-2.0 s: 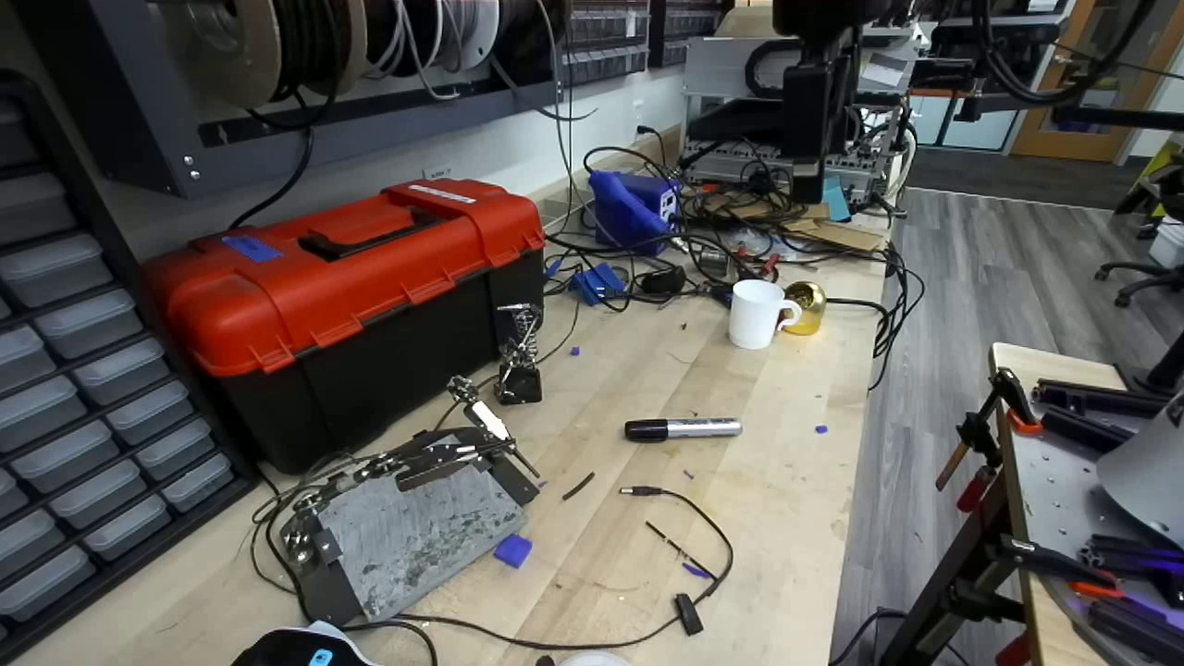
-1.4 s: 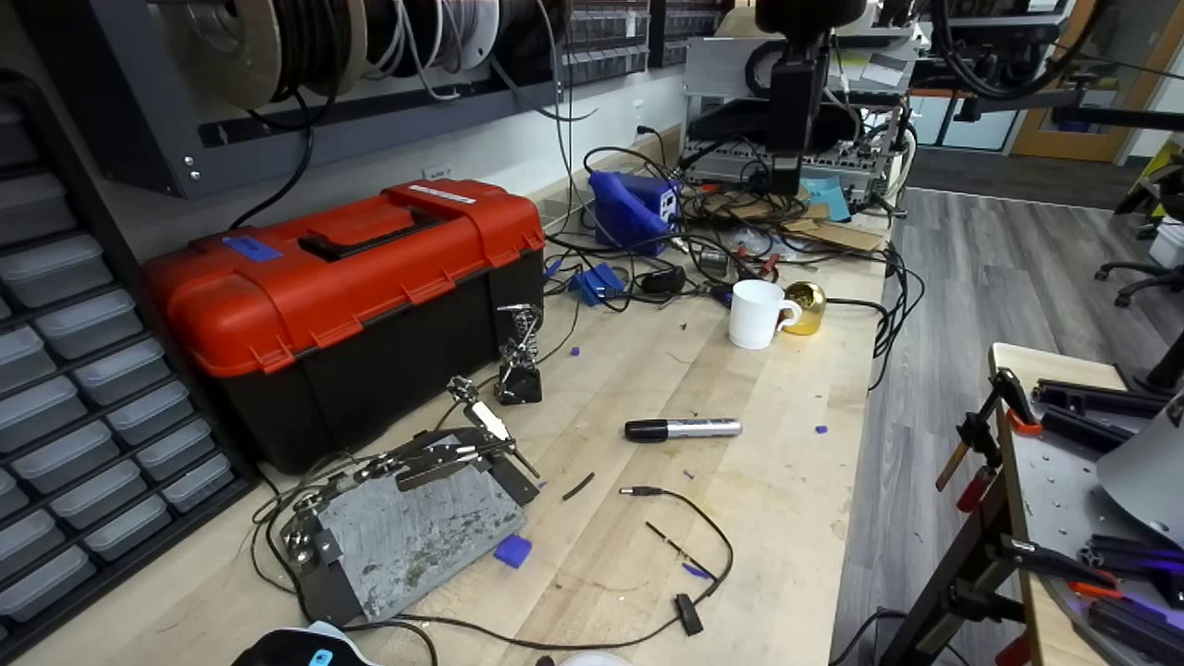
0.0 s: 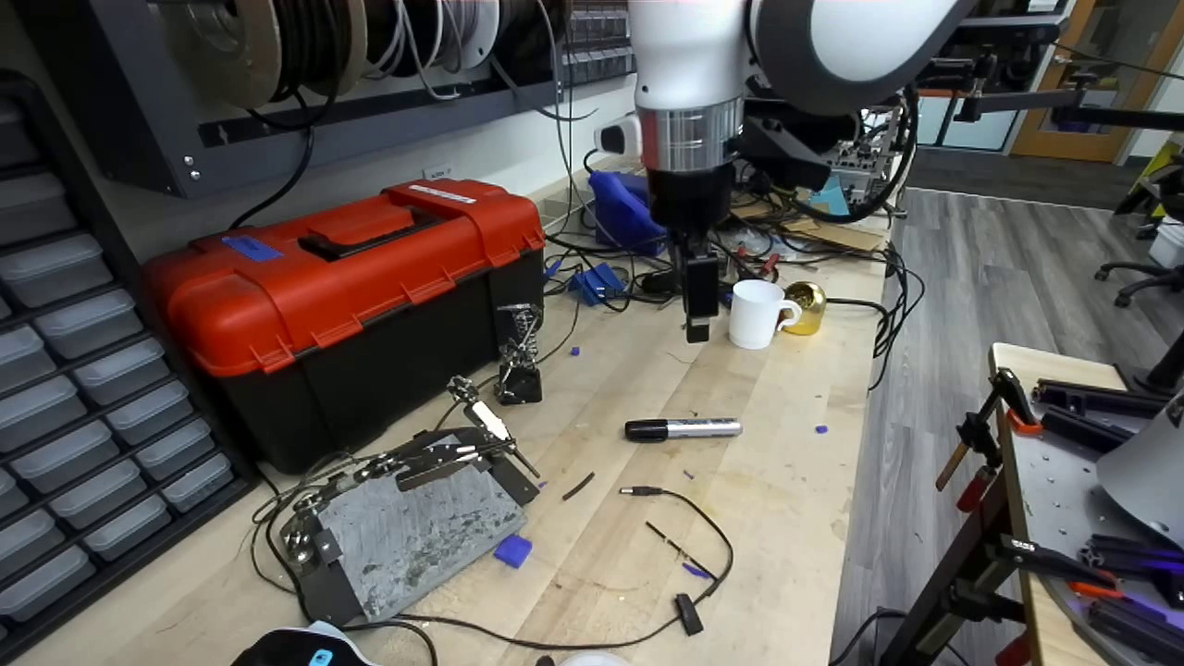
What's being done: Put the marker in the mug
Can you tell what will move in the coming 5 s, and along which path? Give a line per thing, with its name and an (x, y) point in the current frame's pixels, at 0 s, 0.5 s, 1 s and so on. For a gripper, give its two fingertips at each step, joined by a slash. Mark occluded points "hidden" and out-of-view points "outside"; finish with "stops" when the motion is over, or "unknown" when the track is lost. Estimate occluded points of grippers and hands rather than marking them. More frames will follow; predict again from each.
black and silver marker: (683, 429) (683, 429) (683, 429) (683, 429) (683, 429) (683, 429) (683, 429) (683, 430) (683, 431) (684, 422) (691, 384)
gripper: (682, 292)/(696, 337) (677, 325)/(692, 371) (673, 345)/(689, 394) (673, 345)/(690, 394) (657, 375)/(675, 423) (652, 400)/(670, 448) (653, 410)/(671, 458) (651, 427)/(663, 461) (649, 435)/(652, 444) (648, 429)/(651, 438) (657, 384)/(660, 392)

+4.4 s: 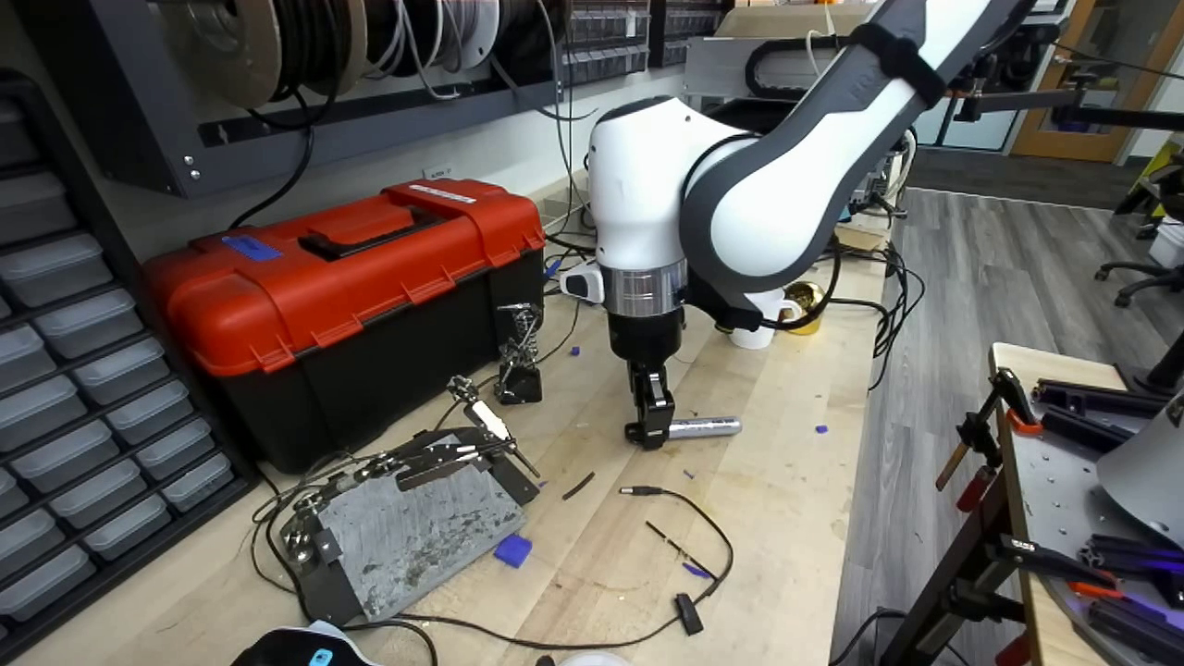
black and silver marker: (683, 429) (690, 393) (698, 349) (715, 299) (730, 255) (738, 251) (747, 265) (751, 265) (753, 268) (756, 270) (762, 287)
gripper: (648, 434)/(651, 442) (656, 395)/(659, 403) (661, 346)/(662, 354) (680, 298)/(681, 304) (698, 248)/(698, 253) (705, 236)/(705, 241) (719, 250)/(718, 255) (725, 243)/(723, 248) stops

